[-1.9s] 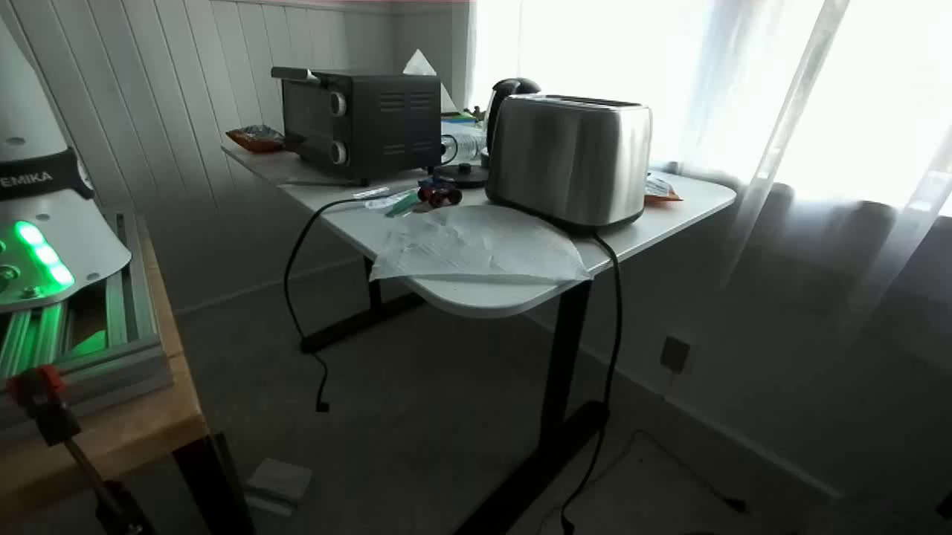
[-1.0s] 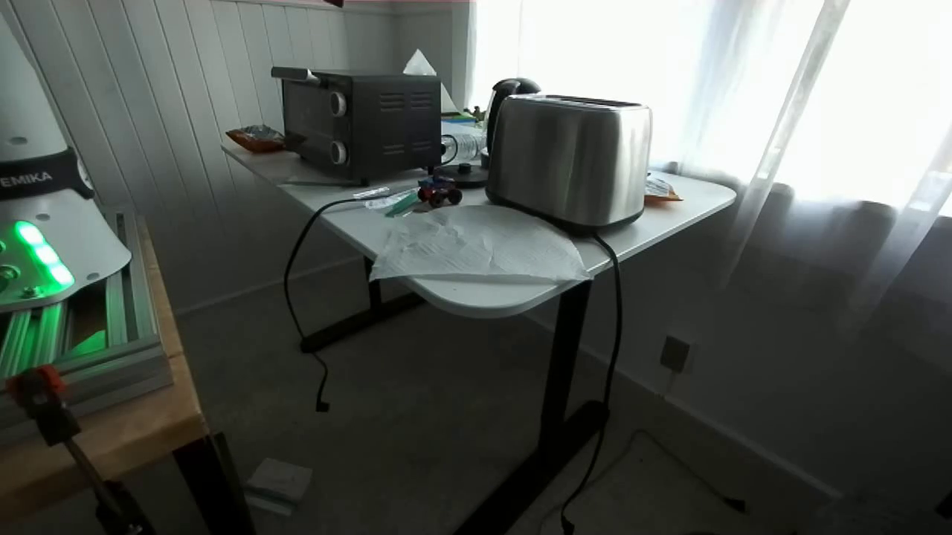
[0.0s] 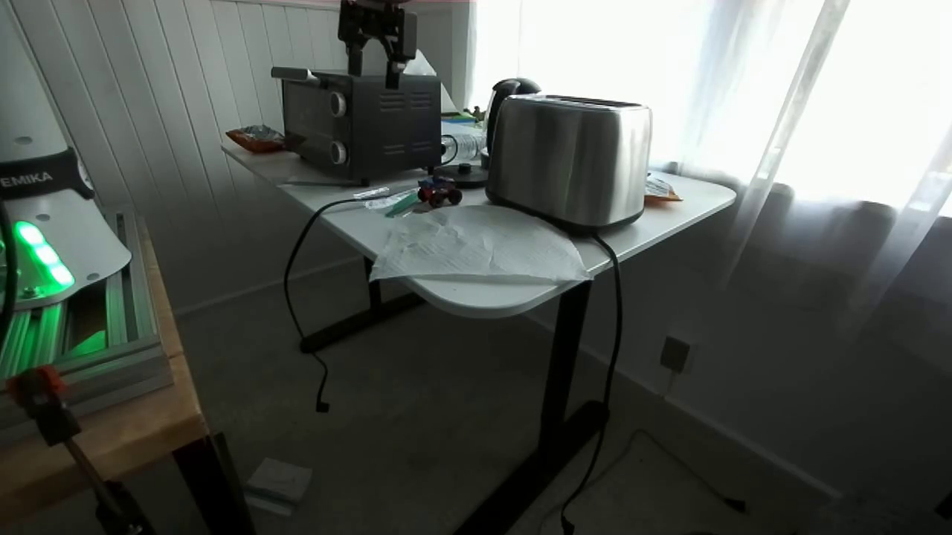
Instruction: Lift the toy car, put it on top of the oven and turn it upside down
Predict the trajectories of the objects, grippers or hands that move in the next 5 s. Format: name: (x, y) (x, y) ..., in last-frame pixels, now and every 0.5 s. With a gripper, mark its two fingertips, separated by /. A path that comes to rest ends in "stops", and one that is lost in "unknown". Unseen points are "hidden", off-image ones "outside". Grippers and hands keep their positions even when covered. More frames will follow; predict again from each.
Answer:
red and blue toy car: (439, 192) (439, 192) (439, 192) (439, 192) (439, 192) (439, 192) (439, 192) (439, 192) (441, 179) (438, 150) (405, 105)
gripper: (391, 87)/(357, 76) (404, 114)/(372, 101) (425, 137)/(394, 123) (426, 139)/(395, 124) (431, 160)/(402, 146) (440, 178)/(412, 165) (448, 184)/(421, 171) (449, 189)/(434, 183) (451, 185)/(442, 182) (452, 141)/(442, 141) (426, 77)/(414, 79)

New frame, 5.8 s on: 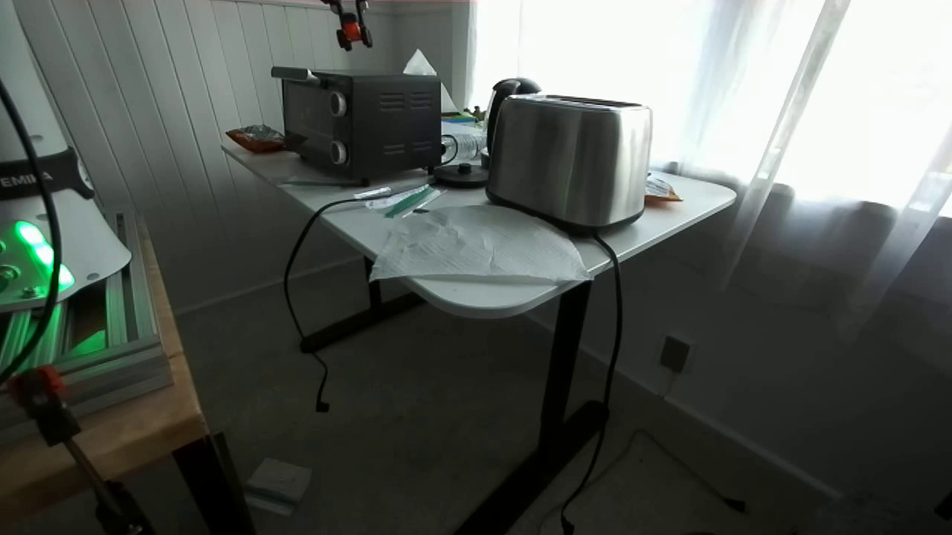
red and blue toy car: (353, 33) (335, 40) (341, 56) (353, 60) (355, 61) (353, 61) (349, 61) stops
gripper: (362, 27)/(348, 29) (341, 36)/(327, 37) (346, 52)/(333, 52) (358, 55)/(345, 56) (371, 56)/(347, 57) (386, 53)/(346, 54) (384, 60)/(342, 55) (379, 65)/(337, 57) (372, 68)/(331, 57) (363, 70)/(322, 56) (357, 65)/(317, 47)

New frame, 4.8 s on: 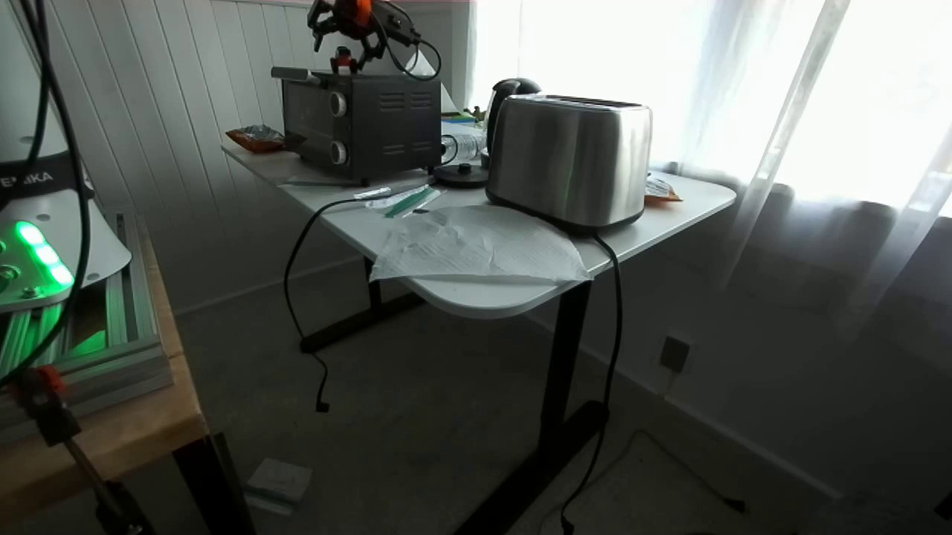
gripper: (357, 68)/(317, 51) (363, 64)/(324, 47) (369, 71)/(330, 57) (368, 71)/(330, 58) (360, 67)/(342, 61) (352, 63)/(352, 62) (361, 59)/(345, 55) (375, 54)/(337, 42) (359, 56)/(318, 43) (338, 51)/(297, 36) (345, 45)/(305, 32)

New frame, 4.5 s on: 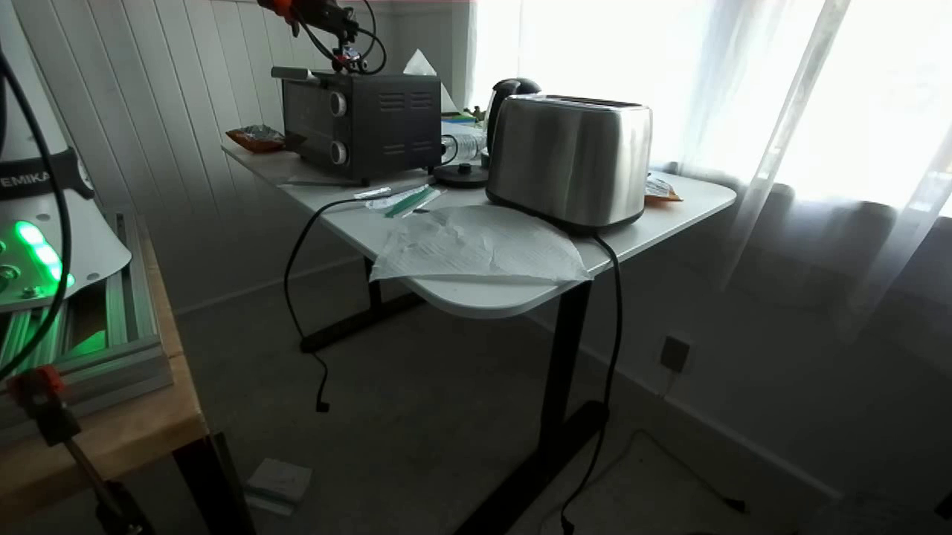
red and blue toy car: (348, 59) (348, 59) (349, 59) (350, 59) (356, 59) (363, 59) (371, 60) stops
gripper: (339, 51)/(297, 36) (344, 46)/(304, 32) (354, 51)/(317, 42) (359, 52)/(339, 49) (361, 52)/(350, 50) (367, 49)/(356, 48) (374, 51)/(362, 51) (382, 49)/(367, 51) (394, 29)/(357, 33) (398, 36)/(355, 34) (390, 56)/(348, 47)

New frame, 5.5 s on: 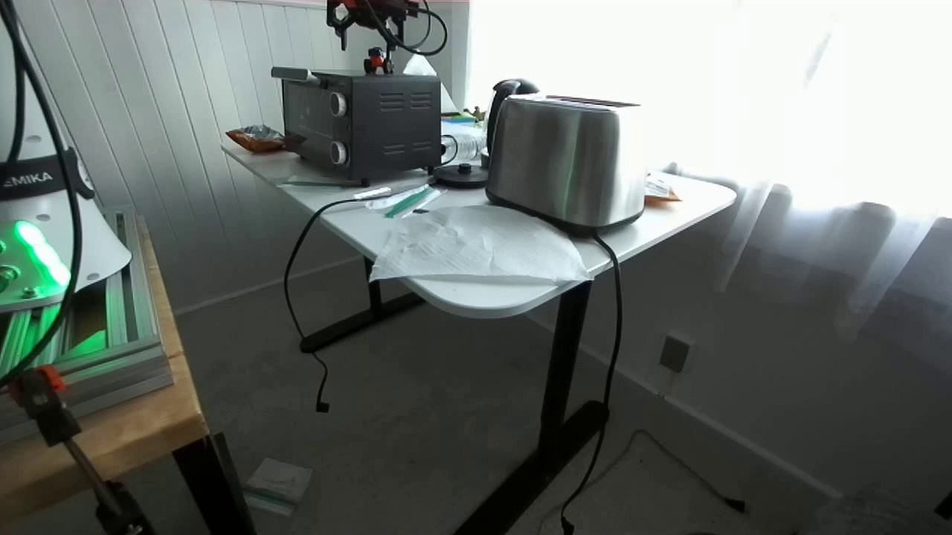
red and blue toy car: (378, 61) (378, 61) (378, 61) (376, 60) (374, 60) (375, 53) (377, 44) (379, 30) (380, 22) (378, 26) (367, 27)
gripper: (386, 60)/(345, 49) (380, 63)/(357, 56) (388, 61)/(356, 51) (387, 64)/(350, 52) (383, 64)/(363, 58) (386, 61)/(368, 57) (385, 43)/(367, 45) (386, 23)/(369, 31) (386, 7)/(370, 17) (387, 8)/(370, 19) (374, 12)/(358, 20)

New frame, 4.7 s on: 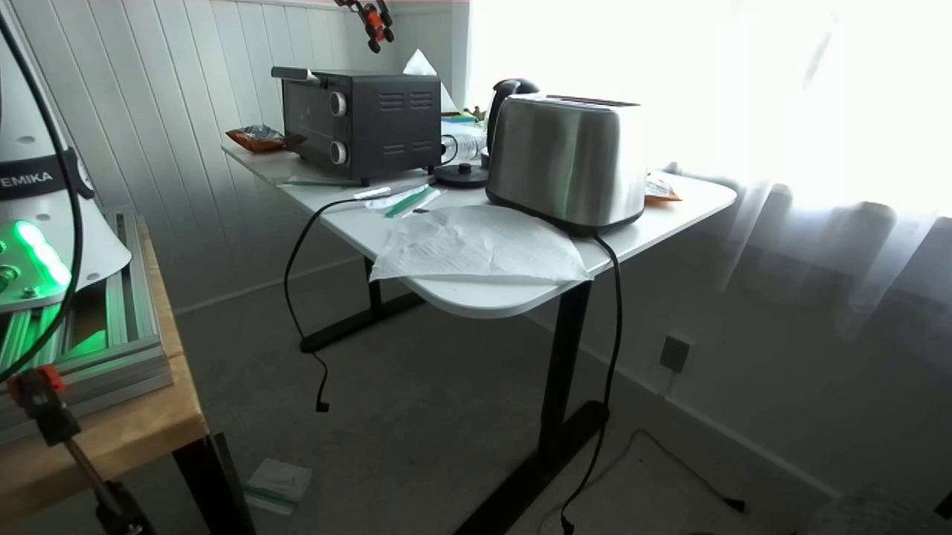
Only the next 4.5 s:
red and blue toy car: (376, 28) (363, 27) (363, 39) (369, 44) (373, 37) (368, 45) (360, 57) stops
gripper: (384, 13)/(368, 22) (370, 10)/(354, 16) (371, 25)/(356, 27) (376, 31)/(362, 32) (381, 21)/(366, 21) (374, 38)/(359, 39) (360, 67)/(345, 69) (369, 61)/(345, 66) (383, 37)/(350, 45) (390, 7)/(351, 17)

